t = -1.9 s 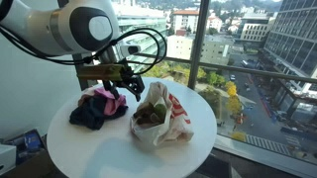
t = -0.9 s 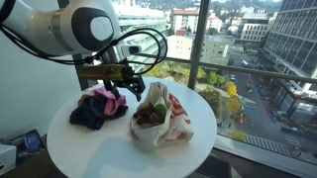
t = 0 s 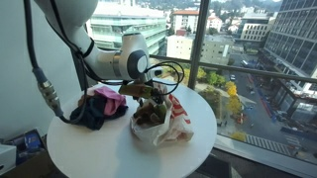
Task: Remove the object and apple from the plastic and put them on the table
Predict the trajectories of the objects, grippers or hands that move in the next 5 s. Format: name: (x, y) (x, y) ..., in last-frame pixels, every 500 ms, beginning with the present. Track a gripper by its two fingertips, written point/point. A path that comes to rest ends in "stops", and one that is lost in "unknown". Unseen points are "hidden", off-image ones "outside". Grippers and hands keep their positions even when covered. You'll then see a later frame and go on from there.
brown plush toy: (147, 115) (147, 115) (148, 116) (149, 116) (150, 115) (147, 113) (147, 107) (134, 95) (123, 87) (115, 81) (109, 84)
gripper: (158, 108)/(143, 106) (164, 112)/(150, 109) (167, 118)/(153, 114) (165, 118)/(159, 117) (163, 119)/(163, 119) (160, 113)/(160, 113) (158, 101)/(157, 101) (139, 86)/(138, 86) (126, 77)/(126, 77) (115, 65)/(114, 65) (107, 74)/(107, 74)

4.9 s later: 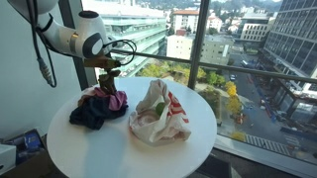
brown plush toy: (108, 84) (117, 87) (126, 90) (129, 91) stops
gripper: (109, 72)/(109, 72) (110, 76)/(102, 75) (138, 81)/(124, 80) (153, 98)/(139, 95) (160, 104)/(147, 101) (166, 111)/(154, 108) (169, 112)/(157, 108) (169, 111)/(157, 107) (166, 109)/(158, 107) (168, 108)/(157, 105) (169, 109)/(158, 106)

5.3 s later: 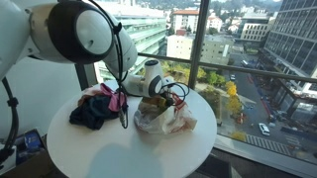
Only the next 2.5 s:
green apple: (163, 108) (157, 103) (138, 94) (120, 90) (106, 96) (93, 101)
gripper: (169, 109)/(159, 107) (164, 107)/(154, 105) (144, 96)/(131, 94) (125, 90)/(113, 91) (104, 90)/(91, 94) (101, 101)/(87, 107)

